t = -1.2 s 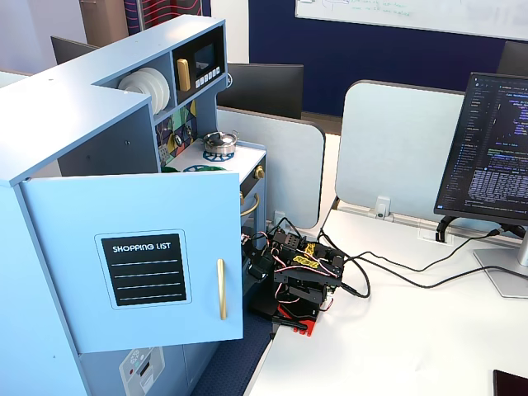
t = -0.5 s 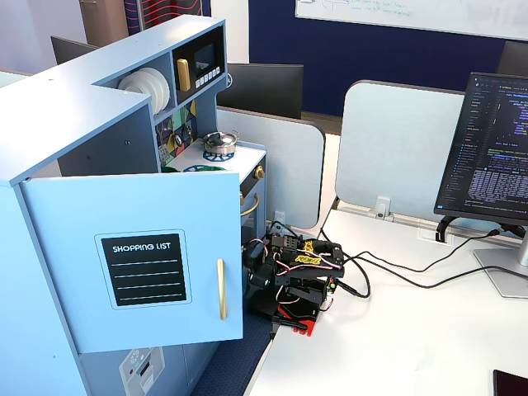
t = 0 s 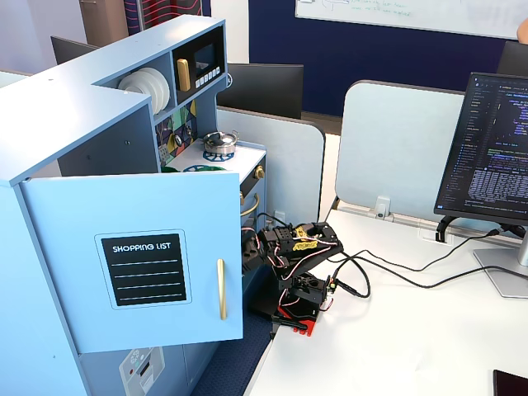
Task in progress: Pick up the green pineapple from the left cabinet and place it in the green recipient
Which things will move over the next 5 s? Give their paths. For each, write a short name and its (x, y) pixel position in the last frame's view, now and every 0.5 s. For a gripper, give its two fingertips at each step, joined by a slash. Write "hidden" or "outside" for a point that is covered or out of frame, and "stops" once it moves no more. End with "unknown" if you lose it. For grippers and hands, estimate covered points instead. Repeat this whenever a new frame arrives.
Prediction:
black robot gripper: (210, 280)/(213, 276) (196, 266)/(199, 259) (181, 265)/(185, 249) (167, 266)/(172, 247) (156, 265)/(161, 247) (147, 265)/(152, 247) (139, 265)/(144, 247) (130, 265)/(134, 250) (130, 262)/(134, 252) (168, 256)/(172, 246) (177, 213)/(183, 204)

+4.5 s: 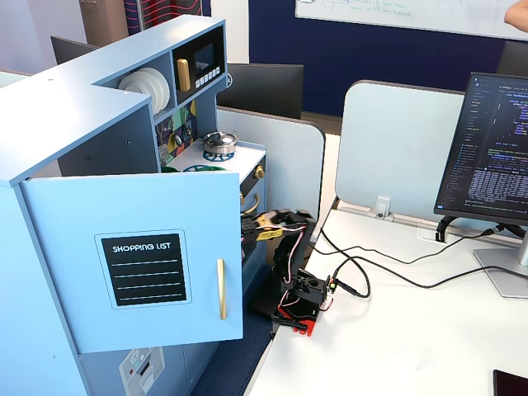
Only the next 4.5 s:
green toy pineapple: hidden hidden (203, 149) (188, 148) (169, 151) (160, 155) hidden hidden hidden hidden
black robot gripper: (168, 256)/(172, 246) (177, 213)/(183, 204) (185, 170)/(194, 162) (175, 152)/(185, 145) (156, 157)/(166, 149) (157, 167)/(165, 157) (179, 176)/(187, 167) (200, 192)/(207, 184) (213, 235)/(218, 229) (224, 270)/(227, 265)

